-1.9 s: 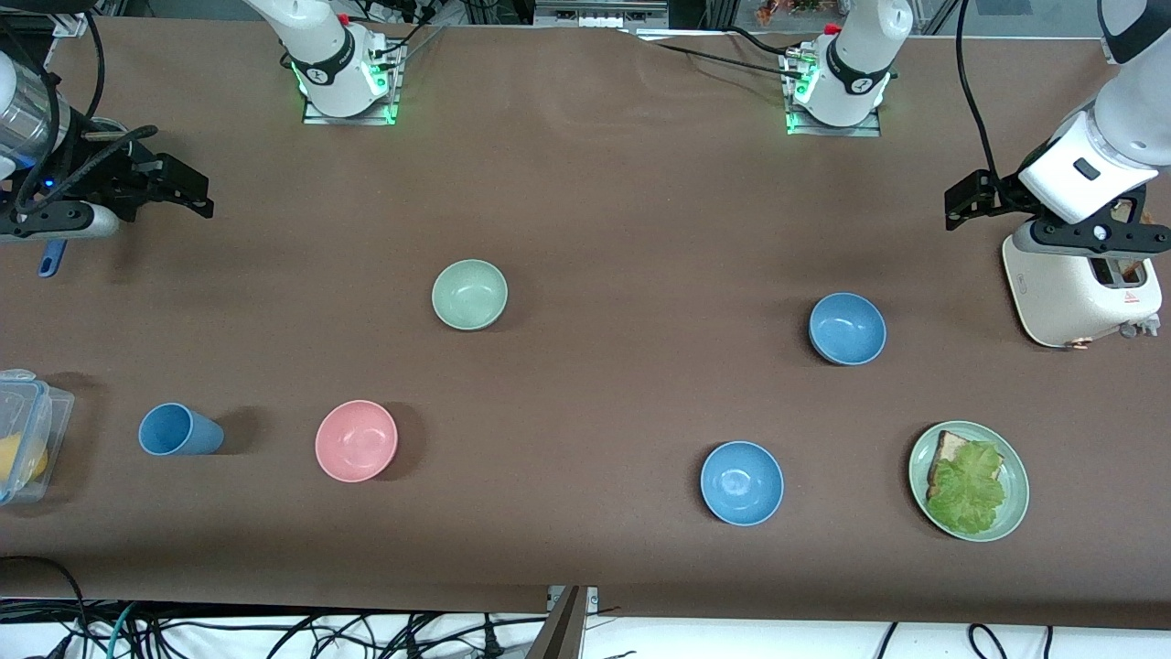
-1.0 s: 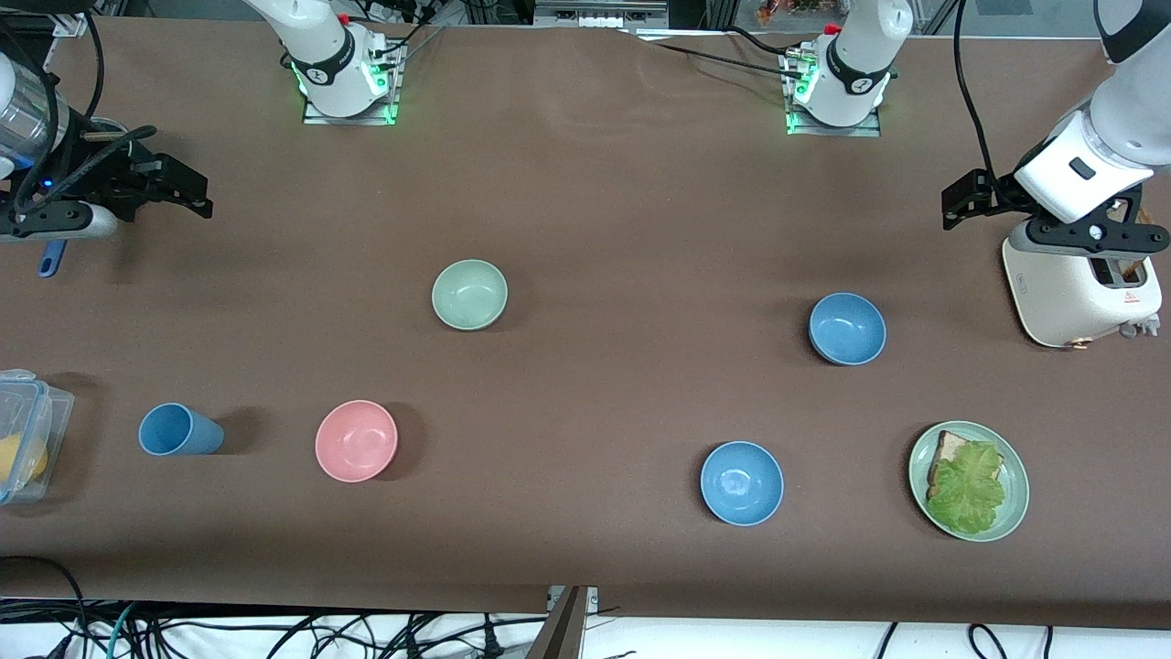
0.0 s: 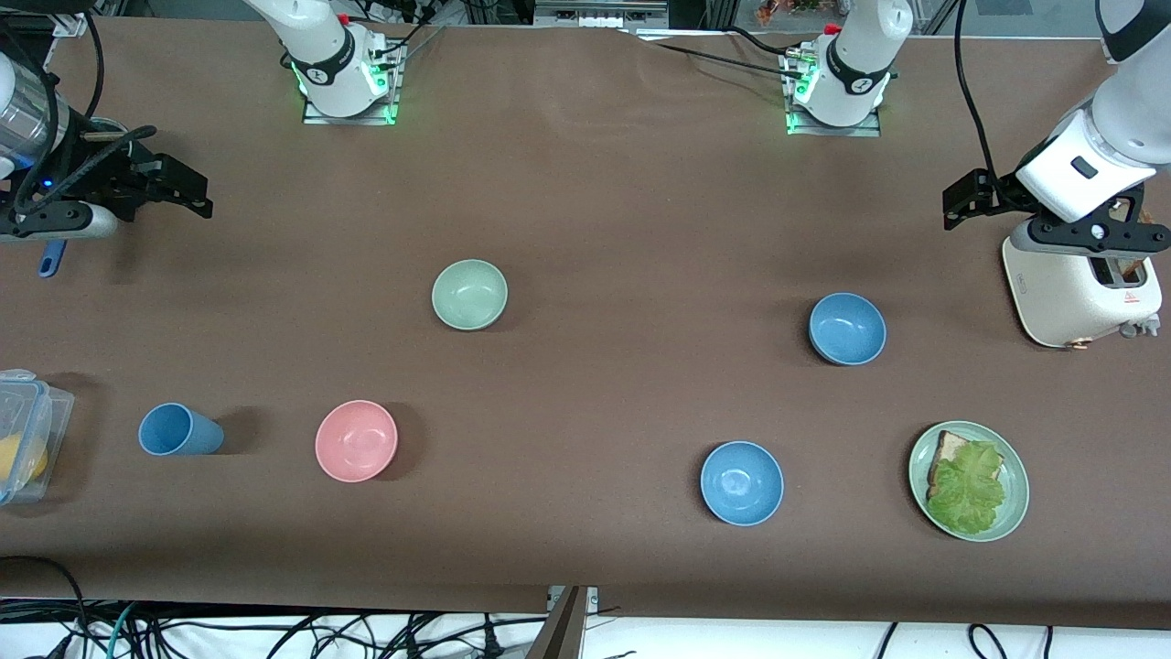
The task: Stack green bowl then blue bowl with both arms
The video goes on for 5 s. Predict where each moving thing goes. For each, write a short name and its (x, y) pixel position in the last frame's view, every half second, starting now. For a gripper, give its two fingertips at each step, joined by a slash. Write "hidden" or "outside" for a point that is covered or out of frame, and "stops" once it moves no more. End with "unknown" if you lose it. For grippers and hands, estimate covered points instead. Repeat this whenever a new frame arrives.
robot's right gripper: (137, 214)/(207, 211) (137, 214)/(207, 211) (137, 214)/(208, 210) (138, 212)/(208, 209) (138, 212)/(208, 208) (138, 211)/(208, 208) (138, 211)/(208, 208) (138, 211)/(209, 207) (176, 218)/(241, 213) (304, 257)/(361, 257) (384, 286)/(434, 287)

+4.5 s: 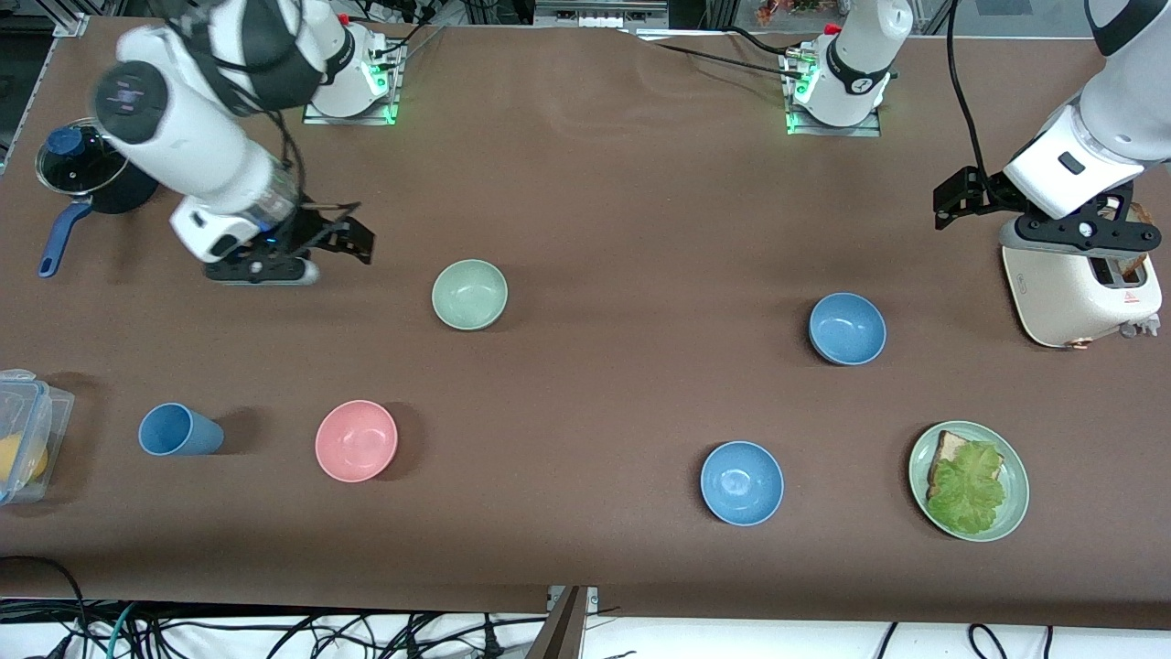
green bowl: (470, 295) (470, 295) (470, 295) (470, 295) (470, 295) (479, 295) (529, 290) (632, 282) (673, 276) stops
robot's right gripper: (311, 259)/(367, 260) (386, 288)/(436, 288) (401, 303)/(447, 303) (413, 301)/(444, 302) (422, 300)/(451, 300) (445, 297)/(447, 297) (476, 295)/(478, 295) (591, 280)/(593, 280) (636, 272)/(640, 273) (585, 299)/(623, 310) (441, 326)/(500, 337)

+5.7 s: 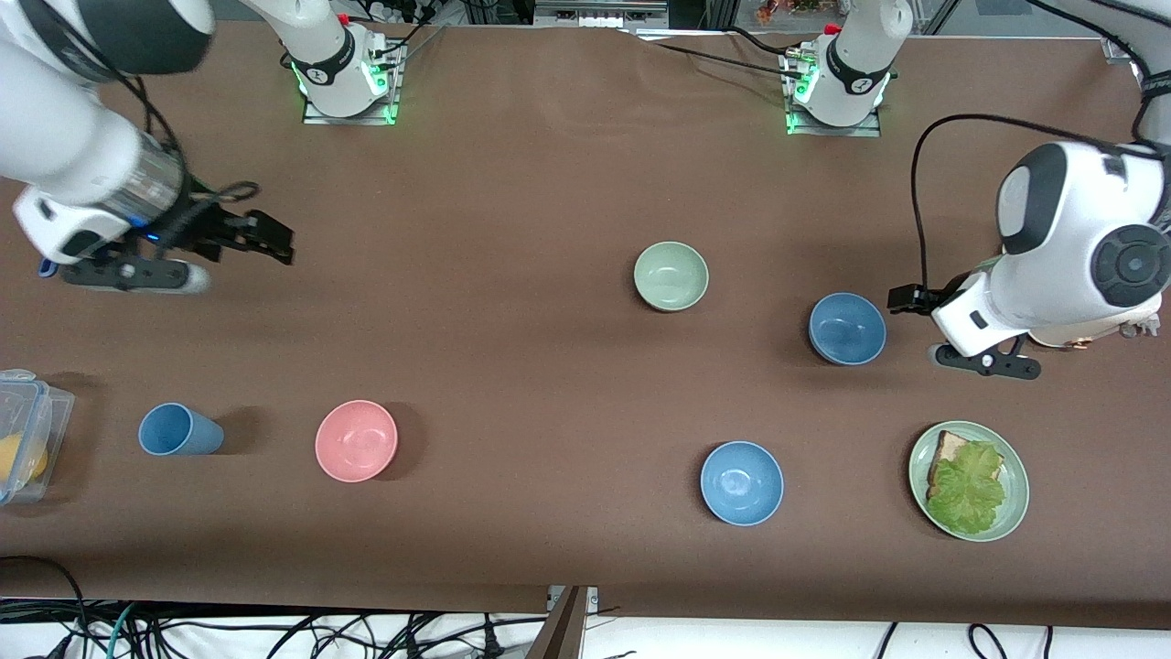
blue bowl: (847, 328) (847, 328) (847, 328) (845, 327) (791, 313) (738, 297) (687, 270) (678, 269) stops
robot's left gripper: (896, 306)/(954, 315) (866, 324)/(916, 333) (867, 326)/(902, 332) (877, 332)/(879, 333) (867, 336)/(869, 336) (766, 305)/(768, 306) (718, 279)/(721, 280) (700, 272)/(703, 273) (689, 273)/(721, 283) (748, 258)/(807, 271) (892, 223)/(965, 231)
robot's right gripper: (222, 255)/(288, 258) (153, 209)/(221, 215) (146, 216)/(212, 225) (146, 227)/(212, 236) (145, 230)/(211, 238) (145, 230)/(211, 239) (145, 230)/(211, 239) (145, 230)/(211, 239) (145, 230)/(211, 239) (145, 232)/(211, 241) (155, 239)/(221, 247)

